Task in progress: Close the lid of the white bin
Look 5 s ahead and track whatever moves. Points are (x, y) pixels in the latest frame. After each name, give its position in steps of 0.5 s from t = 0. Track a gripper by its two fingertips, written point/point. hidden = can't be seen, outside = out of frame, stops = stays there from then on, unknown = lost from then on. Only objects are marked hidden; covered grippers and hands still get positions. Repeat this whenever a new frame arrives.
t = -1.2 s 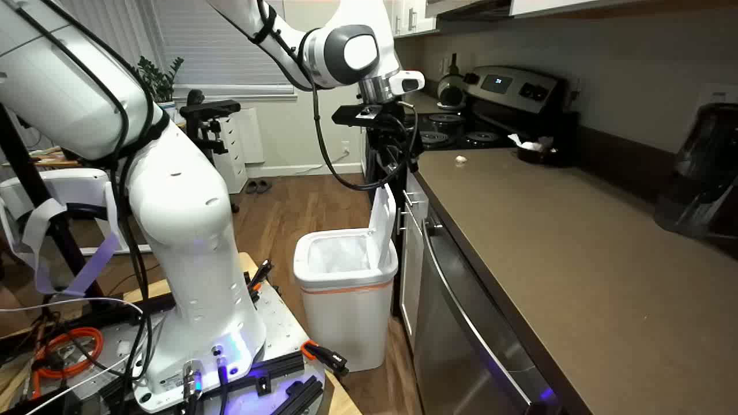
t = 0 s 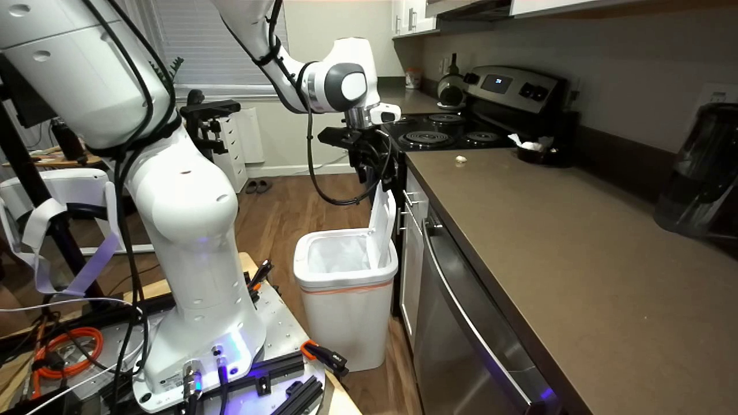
white bin lid: (382, 225) (382, 225) (382, 225) (382, 225) (380, 224) (378, 224) (381, 225) (382, 225) (379, 224) (369, 231) (358, 241)
robot gripper: (377, 201)/(381, 194) (388, 204)/(391, 198) (399, 207)/(402, 202) (400, 203)/(403, 199) (392, 203)/(395, 198) (380, 200)/(383, 195) (380, 198)/(384, 194) (394, 198)/(398, 194) (393, 206)/(397, 202) (369, 222)/(373, 218) (342, 240)/(346, 236)

